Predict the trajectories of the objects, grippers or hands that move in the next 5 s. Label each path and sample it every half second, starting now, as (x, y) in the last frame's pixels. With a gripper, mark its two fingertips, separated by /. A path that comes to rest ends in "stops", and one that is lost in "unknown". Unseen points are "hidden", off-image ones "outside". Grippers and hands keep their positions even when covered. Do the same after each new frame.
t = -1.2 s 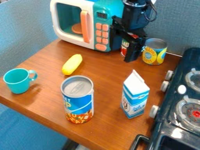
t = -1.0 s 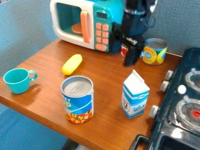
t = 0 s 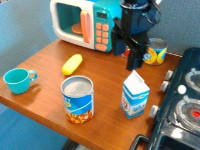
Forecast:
blue and white milk carton: (135, 96) (135, 96) (135, 96) (136, 97) (137, 92) (136, 83) (125, 71) (114, 59) (109, 55) (107, 54) (106, 54)
black robot gripper: (118, 54)/(133, 69) (127, 63)/(141, 78) (131, 72)/(144, 85) (133, 78)/(146, 92) (134, 73)/(147, 87) (131, 65)/(146, 78) (120, 56)/(135, 65) (108, 46)/(123, 53) (102, 43)/(118, 48) (100, 43)/(117, 48) (98, 41)/(115, 47)

